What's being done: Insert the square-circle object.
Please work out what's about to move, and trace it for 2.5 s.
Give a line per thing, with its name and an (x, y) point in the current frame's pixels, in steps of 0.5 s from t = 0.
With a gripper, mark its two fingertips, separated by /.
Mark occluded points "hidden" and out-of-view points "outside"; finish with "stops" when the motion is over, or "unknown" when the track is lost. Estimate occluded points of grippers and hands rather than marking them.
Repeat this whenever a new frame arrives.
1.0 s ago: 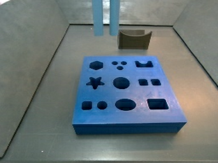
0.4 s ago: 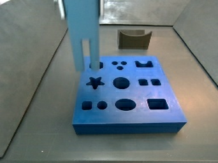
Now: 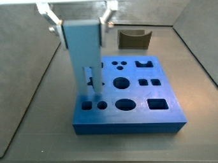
light blue square-circle peg: (84, 55) (92, 65) (89, 70) (89, 73) (85, 79) (84, 85)
blue board with shaped holes: (126, 94) (126, 94) (126, 94) (125, 94) (122, 94) (121, 94)
gripper: (95, 44)/(73, 46) (102, 56)/(78, 58) (100, 60)/(77, 62) (103, 62)/(80, 64) (95, 71)/(73, 72) (95, 81)/(75, 81)

